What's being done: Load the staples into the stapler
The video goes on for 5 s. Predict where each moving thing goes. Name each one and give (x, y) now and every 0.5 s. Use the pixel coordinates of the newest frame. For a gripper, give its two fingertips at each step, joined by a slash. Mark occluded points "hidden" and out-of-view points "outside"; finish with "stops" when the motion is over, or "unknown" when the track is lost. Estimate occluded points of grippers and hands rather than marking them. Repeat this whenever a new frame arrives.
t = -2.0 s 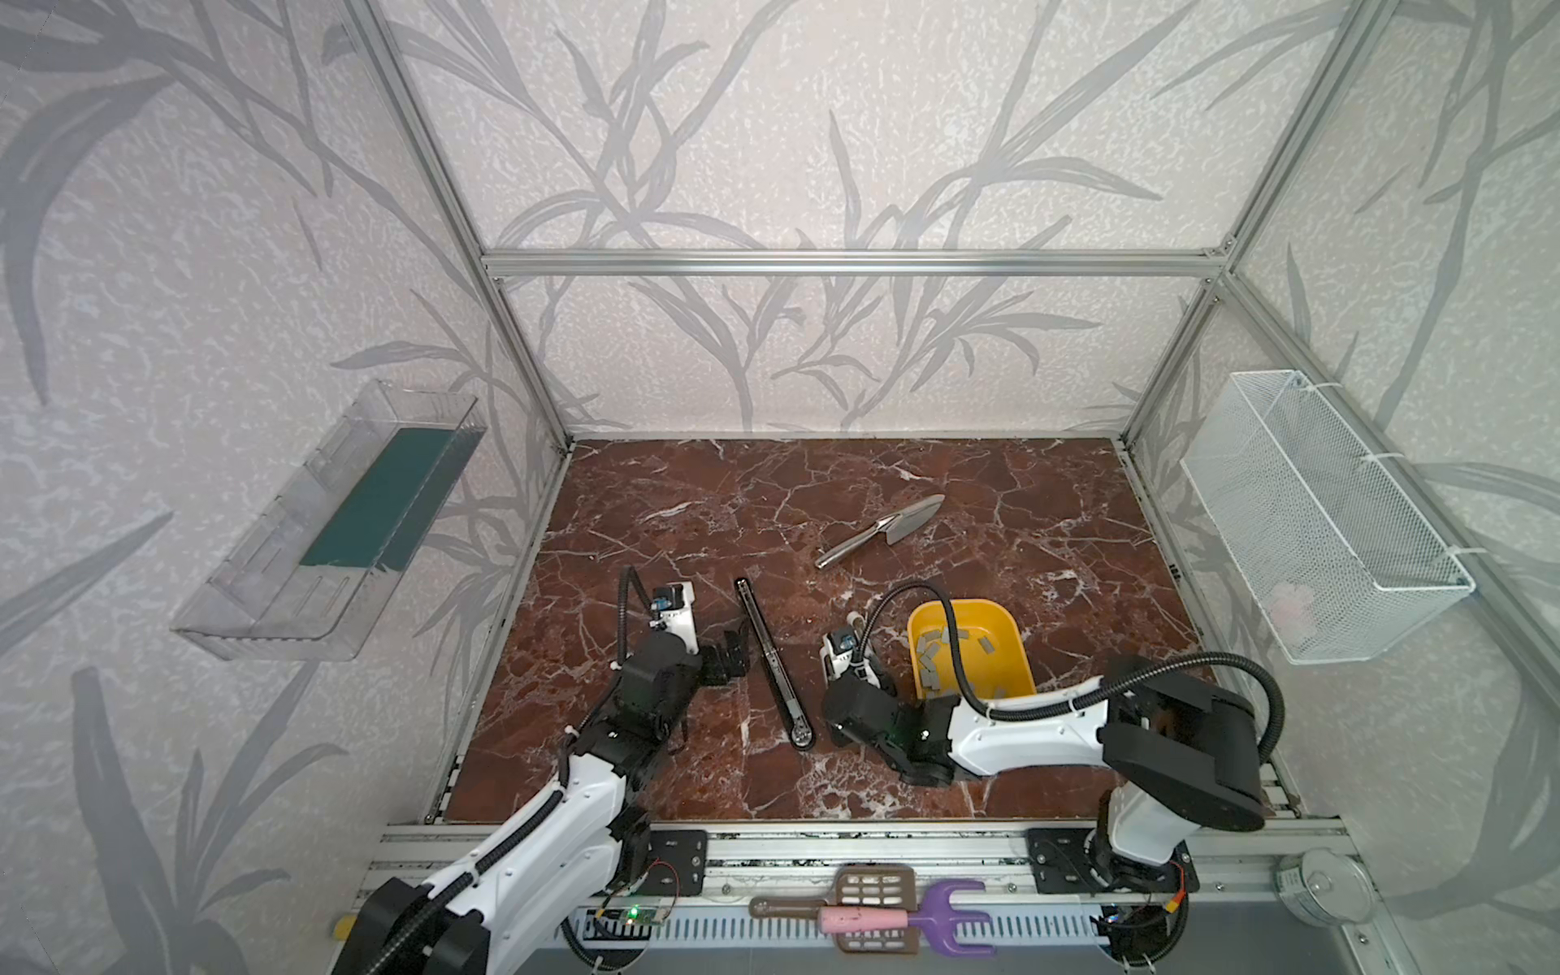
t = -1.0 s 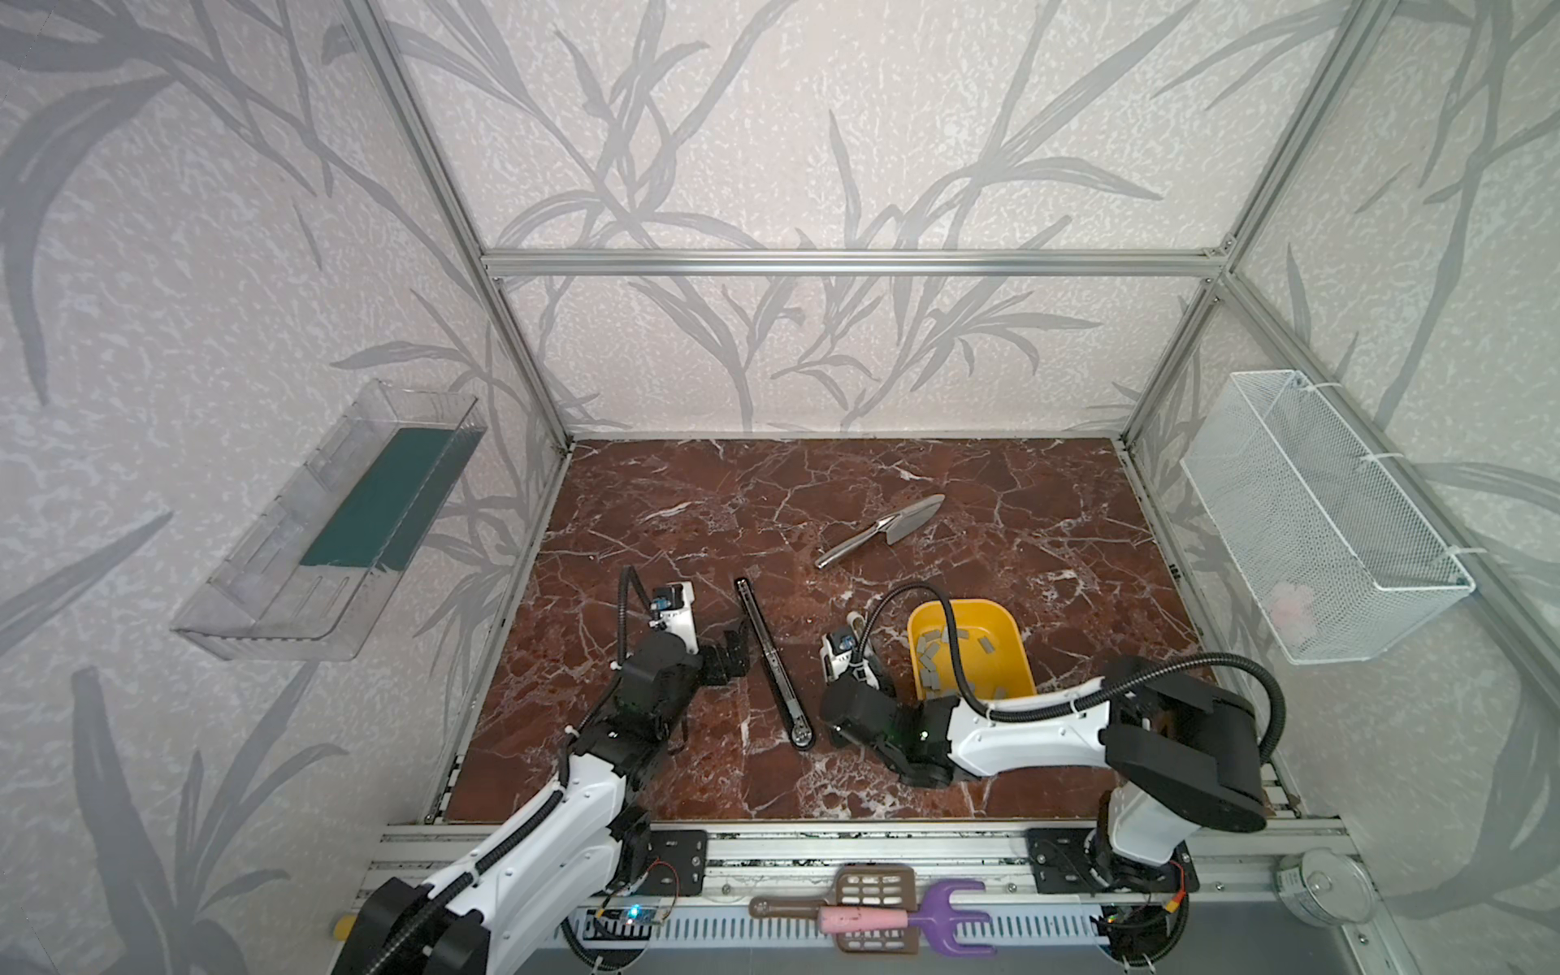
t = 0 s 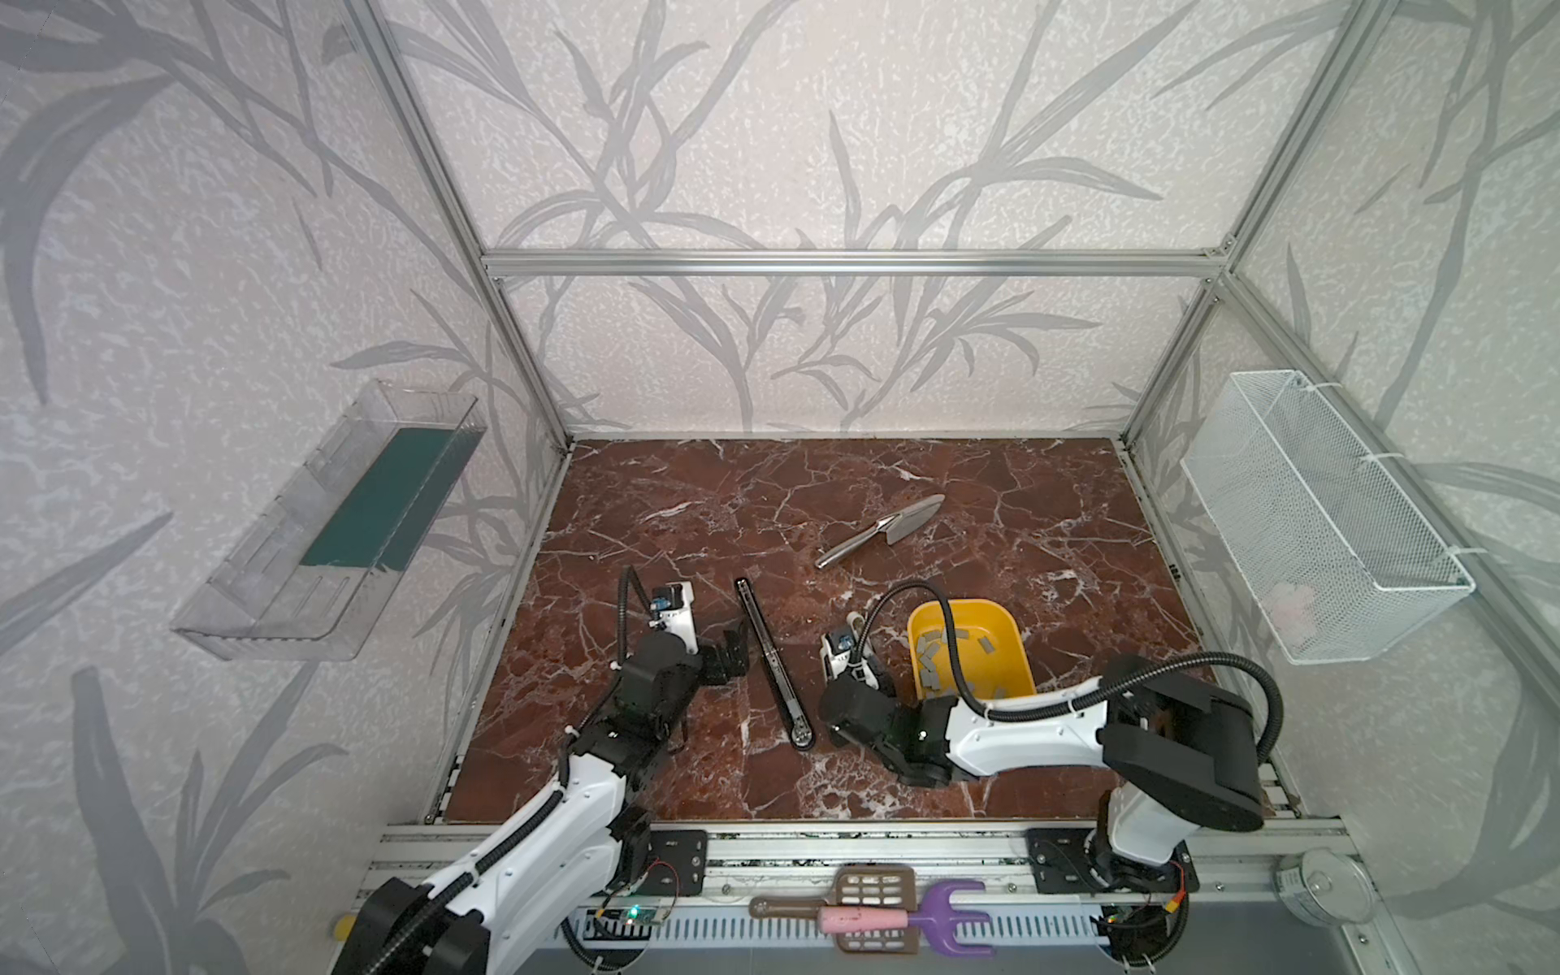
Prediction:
robot's right gripper: (829, 684)/(834, 682) (829, 686)/(834, 684) (828, 680)/(833, 678) (829, 682)/(834, 679) (830, 685)/(835, 682) (833, 688)/(838, 686) (834, 695)/(839, 693) (831, 702)/(844, 696) (839, 695)/(859, 686) (929, 634)/(951, 630) (970, 639)/(993, 637)

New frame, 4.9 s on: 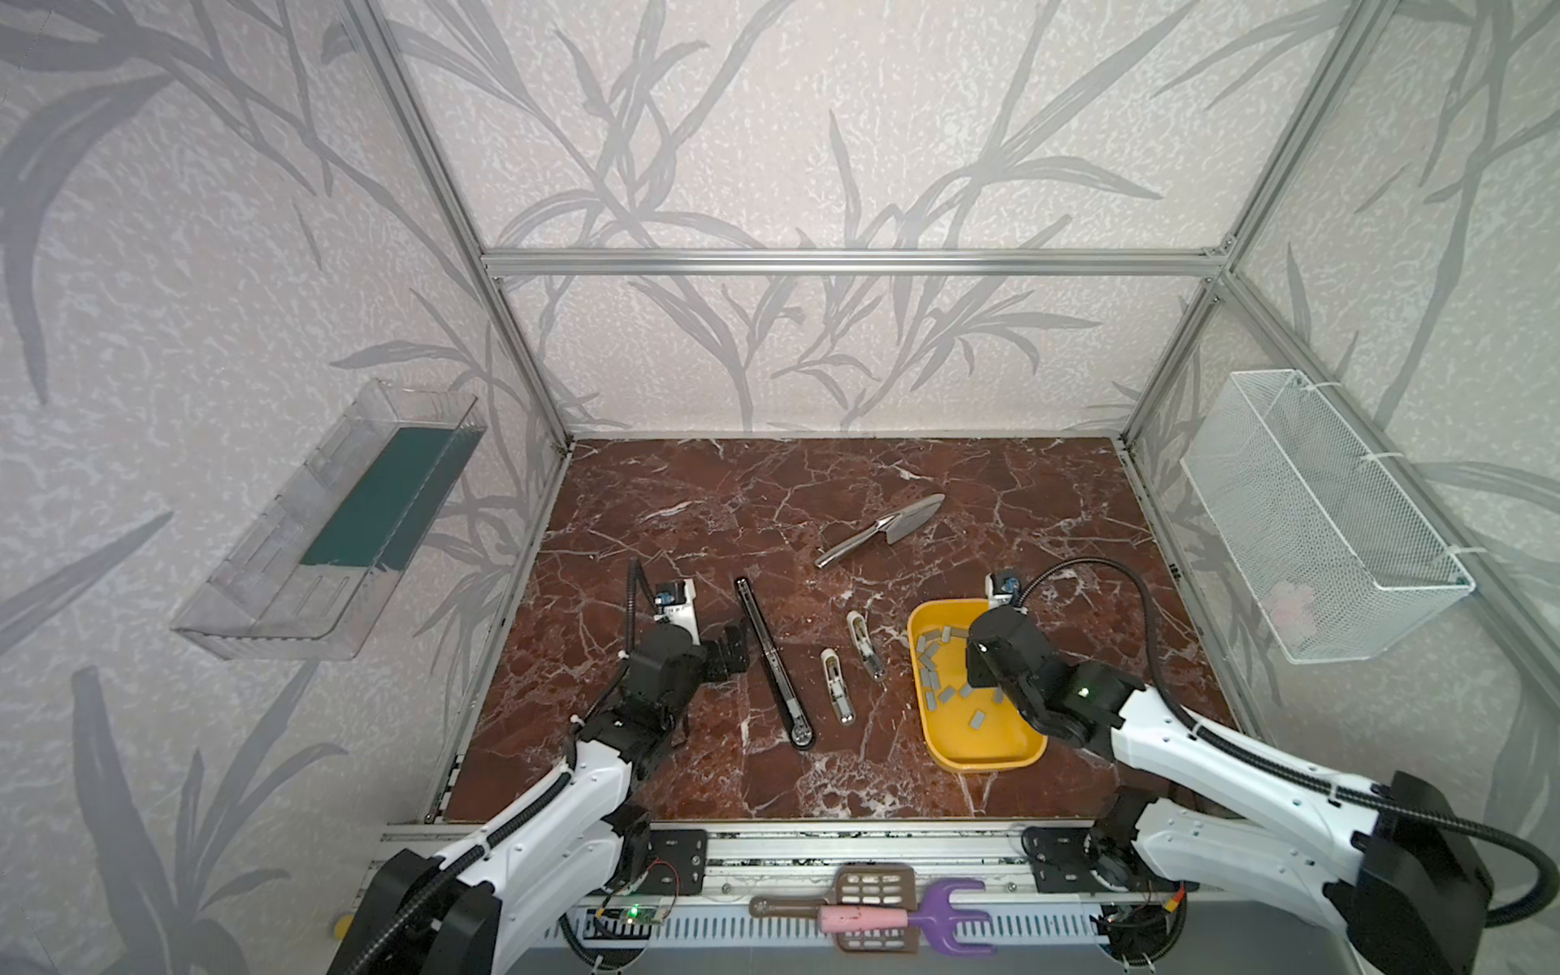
robot's right gripper: (971, 632)/(994, 631) (973, 631)/(998, 628) (952, 635)/(973, 631) (941, 623)/(966, 621) (933, 621)/(962, 618) (929, 627)/(964, 624) (926, 636)/(958, 635) (941, 634)/(965, 633) (937, 631)/(959, 629) (940, 644)/(954, 643) (946, 643)/(960, 641)

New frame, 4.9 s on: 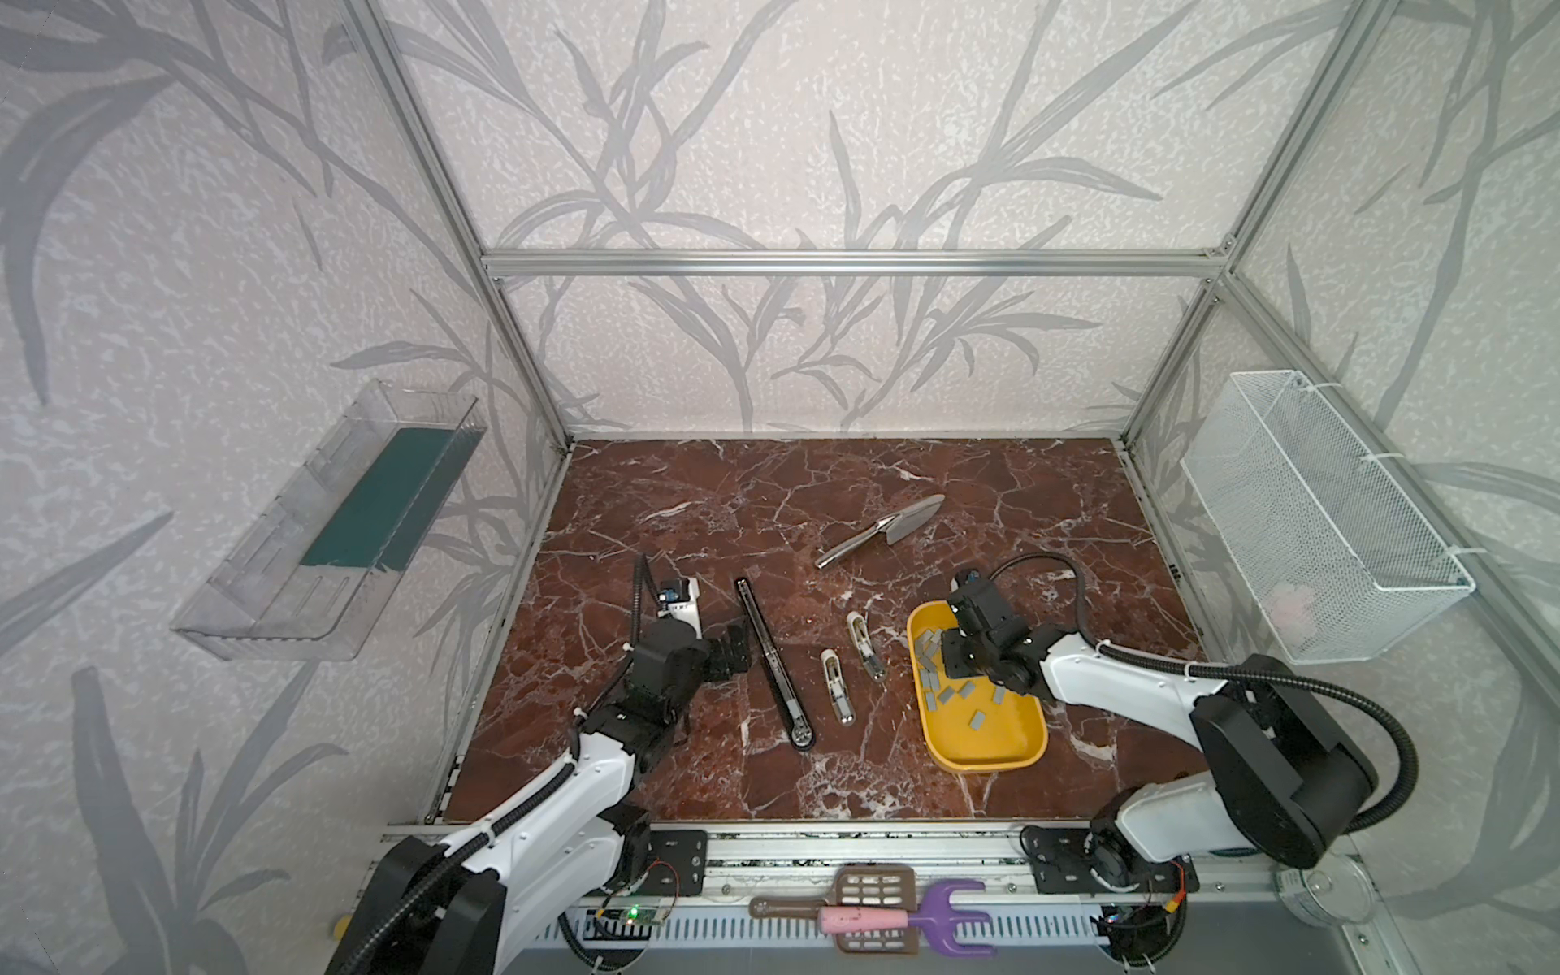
robot's right gripper: (948, 646)/(962, 644) (943, 643)/(958, 641) (939, 639)/(953, 638) (953, 637)/(965, 636) (916, 635)/(929, 634) stops

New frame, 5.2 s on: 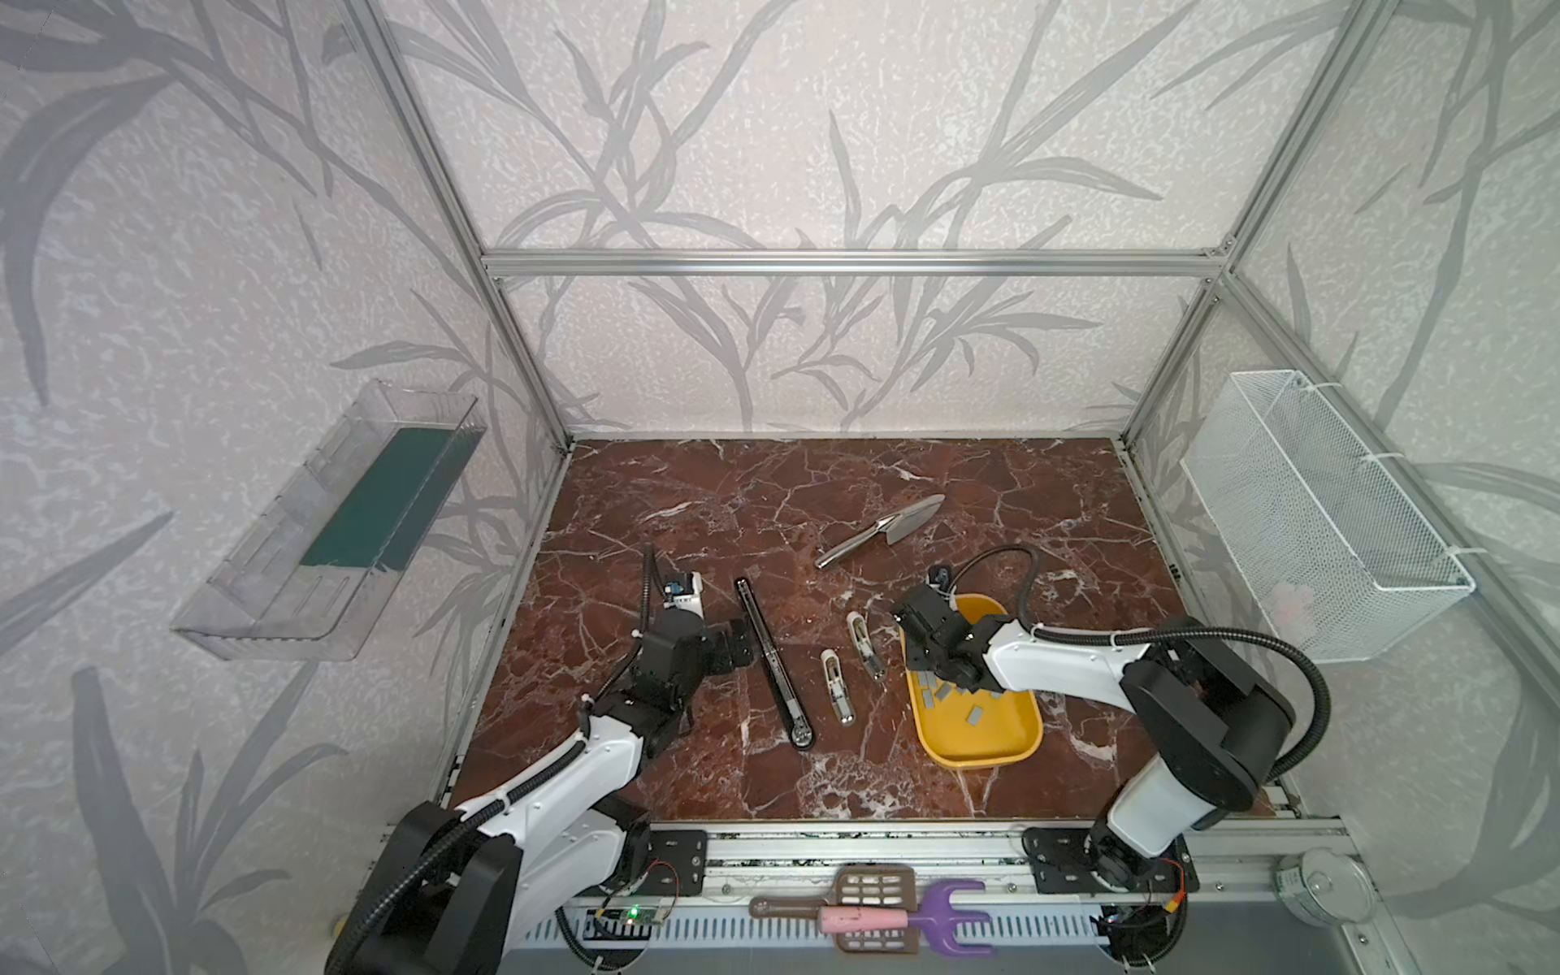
yellow tray of staples: (973, 680) (973, 680) (973, 680) (973, 680) (976, 682) (984, 687) (994, 694) (1007, 709) stops
robot's right gripper: (926, 637)/(936, 637) (933, 639)/(939, 639) (946, 641)/(954, 640) (940, 624)/(948, 623) (871, 640)/(879, 637) (859, 652)/(866, 649) (904, 642)/(911, 641) (912, 647)/(919, 645) (873, 649)/(880, 646) (866, 646)/(872, 642) (860, 643)/(866, 639)

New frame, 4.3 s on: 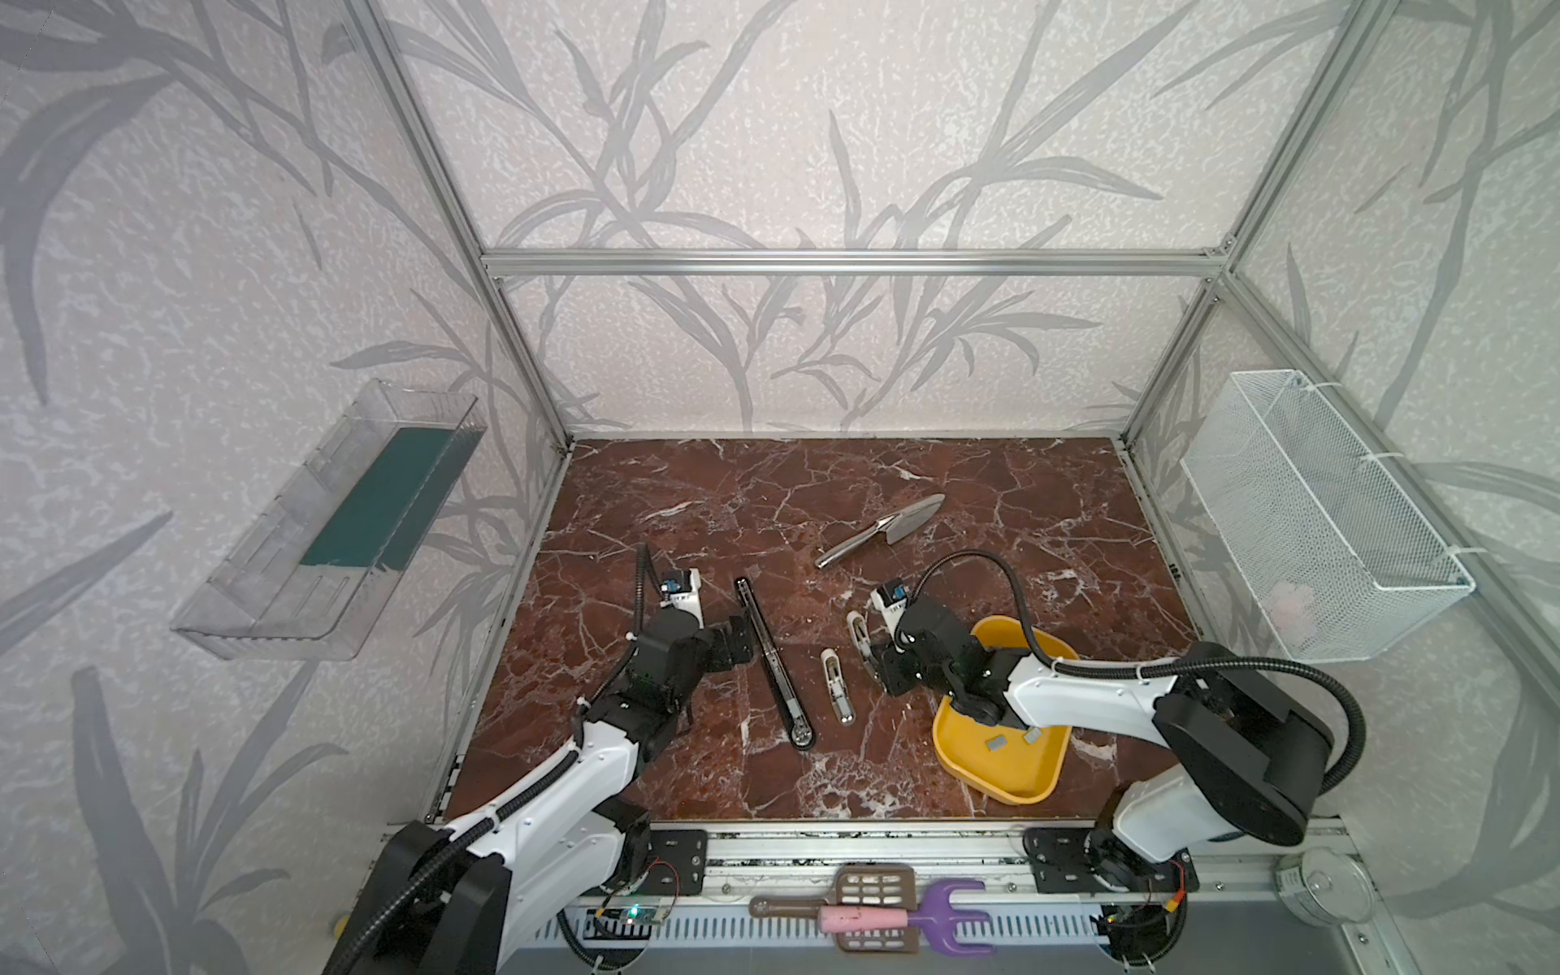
yellow tray of staples: (1007, 709) (1007, 709) (1007, 709) (1007, 709) (1007, 709) (1007, 709) (1007, 709) (1007, 709) (1008, 707) (1013, 702) (1036, 687)
robot's right gripper: (870, 649)/(877, 645) (860, 643)/(866, 640) (861, 643)/(867, 640) (862, 646)/(868, 643) (860, 649)/(866, 646) (865, 653)/(871, 651) (861, 662)/(875, 656) (864, 654)/(884, 646) (843, 683)/(868, 668) (871, 772)/(889, 757) (951, 759)/(967, 752)

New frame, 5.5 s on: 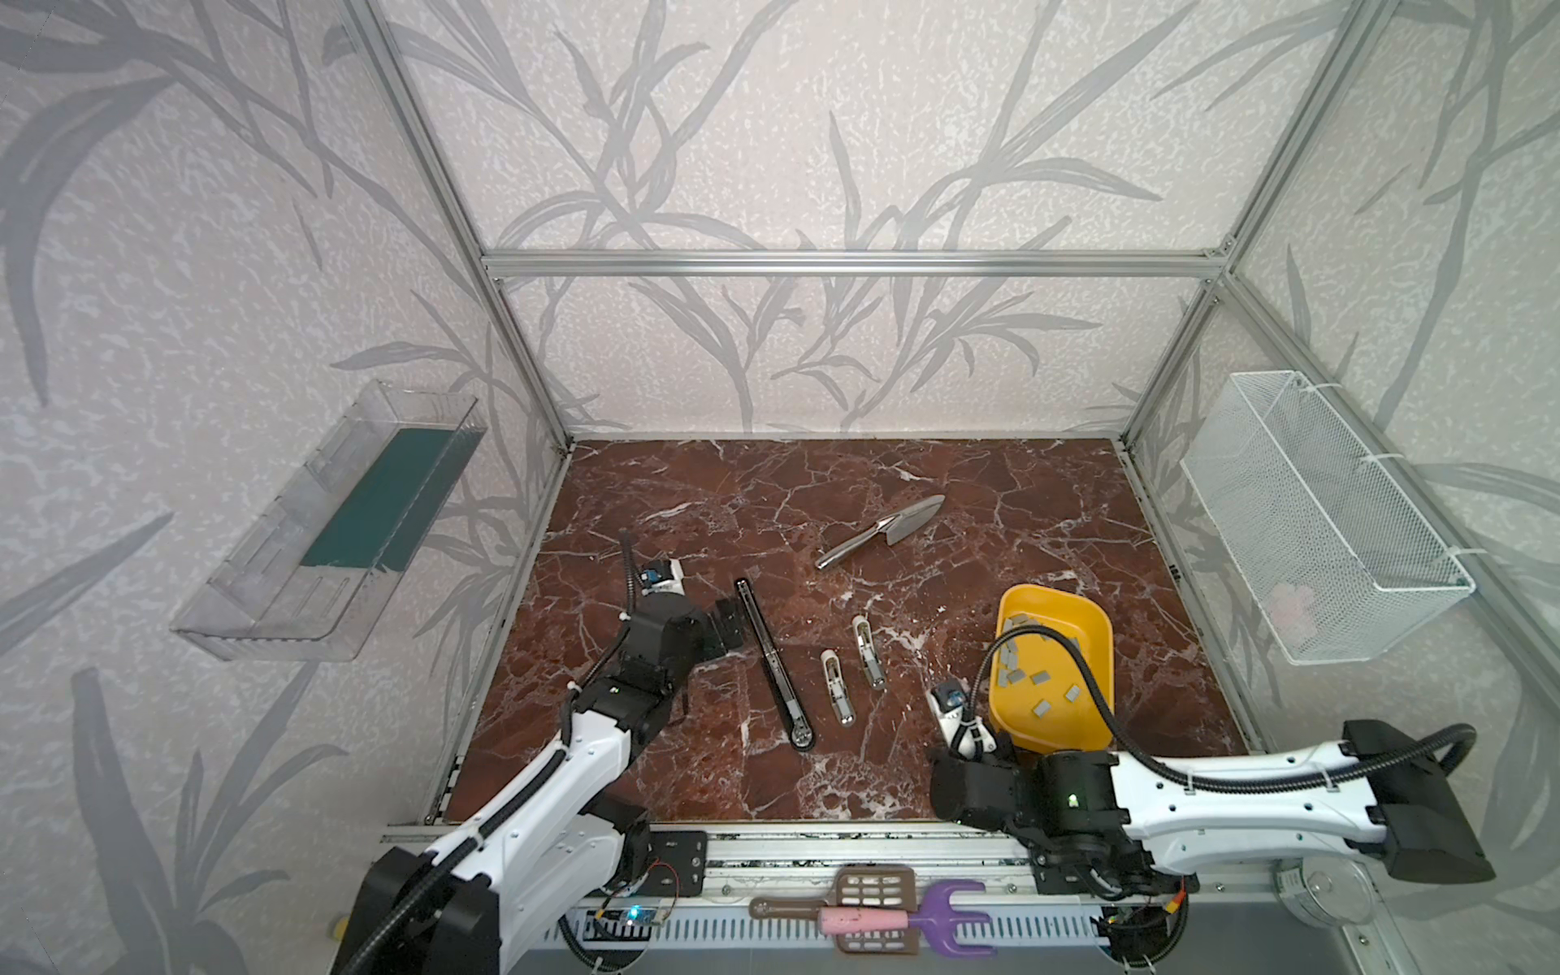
long black stapler: (775, 663) (775, 663) (775, 663) (775, 663) (771, 664) (764, 666) (762, 667) (761, 664) (768, 678) (778, 697) (787, 717)
robot's left gripper: (682, 616)/(736, 600) (673, 606)/(724, 587) (673, 609)/(723, 589) (686, 613)/(734, 596) (707, 621)/(749, 606) (714, 633)/(752, 616) (723, 643)/(755, 622) (729, 624)/(754, 610) (750, 610)/(775, 609) (753, 613)/(779, 618) (761, 634)/(795, 650)
robot's right gripper: (926, 748)/(955, 733) (799, 754)/(838, 718) (786, 736)/(815, 710) (785, 723)/(803, 708) (786, 719)/(801, 707) (791, 713)/(798, 708) (781, 722)/(788, 716) stops

